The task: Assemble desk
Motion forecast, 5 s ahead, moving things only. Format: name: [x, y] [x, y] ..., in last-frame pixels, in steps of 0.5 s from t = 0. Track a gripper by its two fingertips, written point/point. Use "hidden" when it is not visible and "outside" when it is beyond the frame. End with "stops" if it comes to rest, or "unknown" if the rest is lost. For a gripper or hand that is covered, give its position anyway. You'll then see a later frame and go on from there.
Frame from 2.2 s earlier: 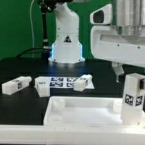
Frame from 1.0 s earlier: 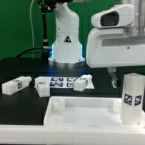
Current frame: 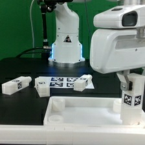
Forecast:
white table leg: [133, 100] [133, 100] [132, 100] [131, 100] [132, 100] [133, 101] [133, 101] [133, 101] [133, 100] [133, 100] [129, 100]
white tabletop: [96, 114] [96, 114] [96, 114] [96, 114] [95, 115] [95, 115] [95, 115] [95, 115] [95, 115] [95, 114] [91, 112]
gripper: [130, 89]/[140, 87] [129, 89]/[141, 87] [126, 88]/[141, 89] [125, 88]/[138, 90] [125, 87]/[138, 90] [121, 85]/outside [123, 87]/outside [123, 90]/outside [130, 89]/[141, 86] [127, 88]/[139, 86] [127, 87]/[141, 87]

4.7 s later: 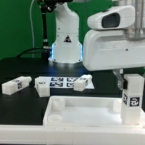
white table leg: [133, 100] [127, 100] [116, 100] [118, 98] [119, 97] stops
white tabletop: [95, 114] [89, 111] [82, 109] [82, 110] stops
gripper: [127, 88]/[140, 87] [124, 87]/[139, 88] [111, 86]/[124, 89] [105, 79]/[134, 85] [102, 64]/[131, 67] [99, 62]/[127, 64] [77, 61]/[101, 62] [68, 68]/[89, 70] [64, 76]/[83, 78] [63, 77]/[81, 81] [64, 79]/[82, 83]

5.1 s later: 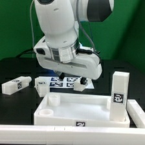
white table leg: [83, 83] [83, 83] [83, 83] [83, 83] [82, 83] [82, 82] [82, 80] [82, 79] [81, 77] [81, 74] [80, 71]
gripper: [64, 79]/[82, 83] [63, 79]/[82, 81] [67, 80]/[86, 82] [68, 80]/[87, 83] [69, 85]/[88, 88] [74, 86]/[83, 87] [75, 81]/[84, 81] [76, 79]/[85, 80] [73, 73]/[83, 73] [74, 75]/[84, 75] [70, 56]/[82, 55]

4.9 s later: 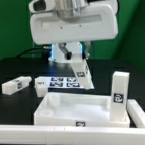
white table leg: [81, 71] [77, 70] [73, 69] [69, 69] [66, 72] [58, 74] [51, 75] [46, 82] [46, 83] [46, 86] [47, 89]
gripper: [71, 58]/[82, 57] [70, 59]/[82, 58] [62, 47]/[75, 47] [61, 50]/[75, 50] [58, 50]/[72, 50] [45, 51]/[59, 52] [43, 52]/[57, 53] [38, 59]/[52, 60] [38, 60]/[52, 61] [39, 63]/[53, 64] [40, 67]/[53, 68]

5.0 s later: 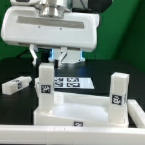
white table leg: [118, 98] [118, 98] [118, 98] [118, 98] [118, 98] [118, 98] [118, 98] [119, 98] [123, 98] [126, 95] [128, 93]
white tabletop: [82, 111] [82, 111] [82, 111] [82, 111] [82, 111] [82, 111] [82, 111] [82, 111] [86, 111] [89, 110] [92, 110]
white table leg: [47, 89] [46, 90] [44, 89] [44, 89] [44, 89] [44, 89] [45, 89] [46, 89] [49, 90] [53, 90] [57, 90]
gripper: [40, 67]/[53, 68] [40, 68]/[54, 70] [31, 67]/[61, 70] [27, 61]/[58, 64] [30, 65]/[61, 66] [31, 72]/[61, 72] [38, 73]/[56, 73] [40, 73]/[53, 73] [44, 73]/[55, 74] [50, 73]/[57, 75] [56, 73]/[59, 76]

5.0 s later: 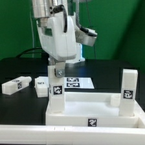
gripper: [56, 73]/[59, 76] [50, 73]/[65, 77] [45, 75]/[70, 77] [42, 76]/[72, 76] [47, 77]/[66, 76] [50, 76]/[63, 76] [50, 77]/[61, 78] [52, 76]/[58, 78] [54, 76]/[57, 79] [48, 76]/[66, 80] [44, 78]/[72, 79]

